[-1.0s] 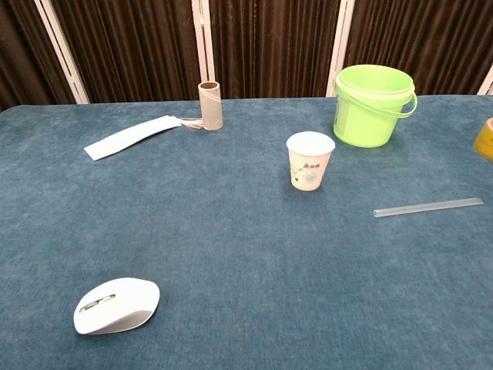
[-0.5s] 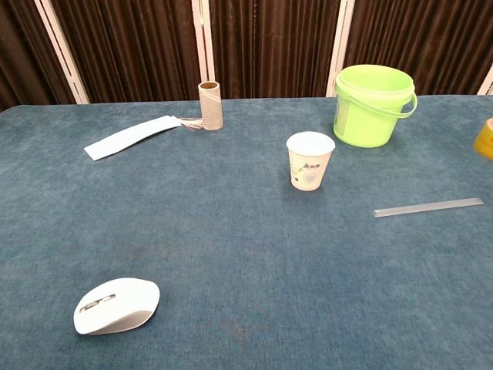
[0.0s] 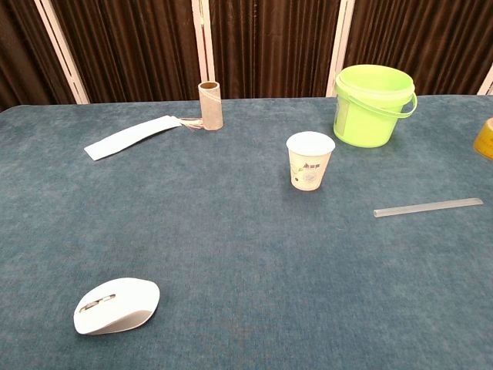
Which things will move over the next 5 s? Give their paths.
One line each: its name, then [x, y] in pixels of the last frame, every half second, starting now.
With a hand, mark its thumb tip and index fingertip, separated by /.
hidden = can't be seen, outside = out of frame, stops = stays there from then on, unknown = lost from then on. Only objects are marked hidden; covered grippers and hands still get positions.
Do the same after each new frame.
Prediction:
translucent plastic straw: [428, 207] [428, 207] [428, 207] [428, 207] [428, 207] [428, 207] [430, 209] [423, 203] [391, 140] [361, 74] [331, 73]
right robot hand: outside outside [461, 207]/[452, 176] [442, 209]/[437, 184] [423, 211]/[419, 192] [418, 213]/[415, 199] [417, 215]/[416, 207] [409, 207]/[409, 199] [381, 140]/[378, 134] [356, 61]/[356, 57] [327, 60]/[328, 55]

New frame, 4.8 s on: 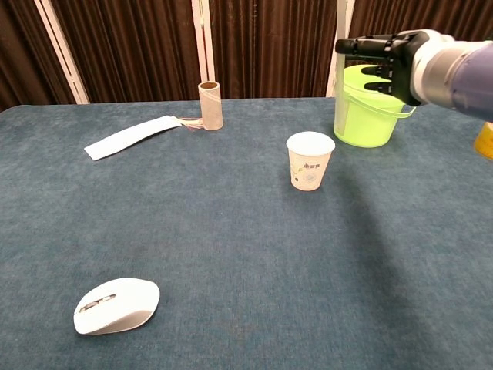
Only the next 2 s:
translucent plastic straw: [340, 66] [316, 85] [313, 94] [299, 119] [287, 140]
right robot hand: [337, 48]/[339, 43] [312, 78]/[313, 73] [308, 84]/[310, 79] stops

